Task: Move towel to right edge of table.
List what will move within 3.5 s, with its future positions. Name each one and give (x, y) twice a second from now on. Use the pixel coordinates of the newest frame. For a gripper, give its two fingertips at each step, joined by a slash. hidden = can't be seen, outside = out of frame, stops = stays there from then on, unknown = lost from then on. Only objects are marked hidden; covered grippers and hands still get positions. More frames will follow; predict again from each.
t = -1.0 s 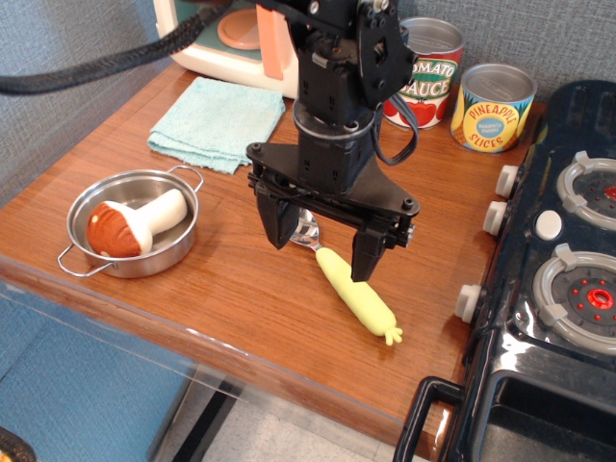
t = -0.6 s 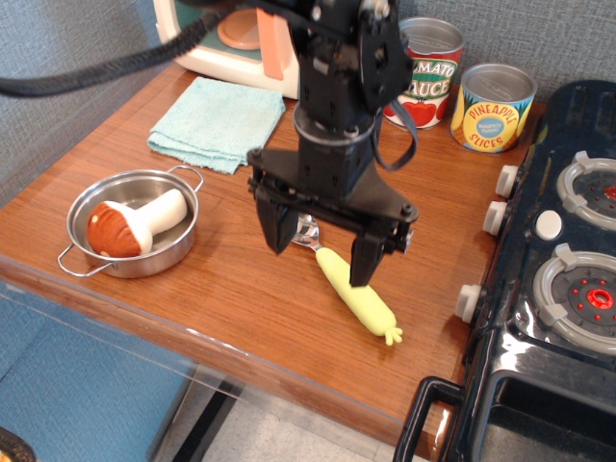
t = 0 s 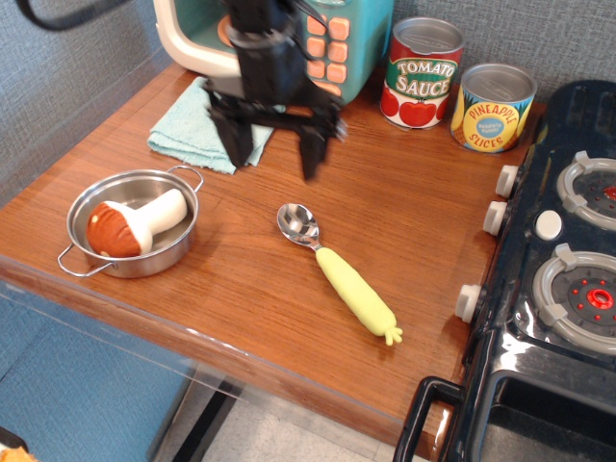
light blue towel: (218, 124) (218, 124) (218, 124) (246, 133) (289, 146) (397, 172) (428, 175) (428, 175)
black robot gripper: (240, 167)/(310, 180) (188, 123)/(248, 130) (184, 123)/(238, 132) (220, 135)/(272, 146) (264, 147)/(318, 159) (372, 169)/(432, 184) (403, 174)/(467, 190) (412, 108)/(482, 123)

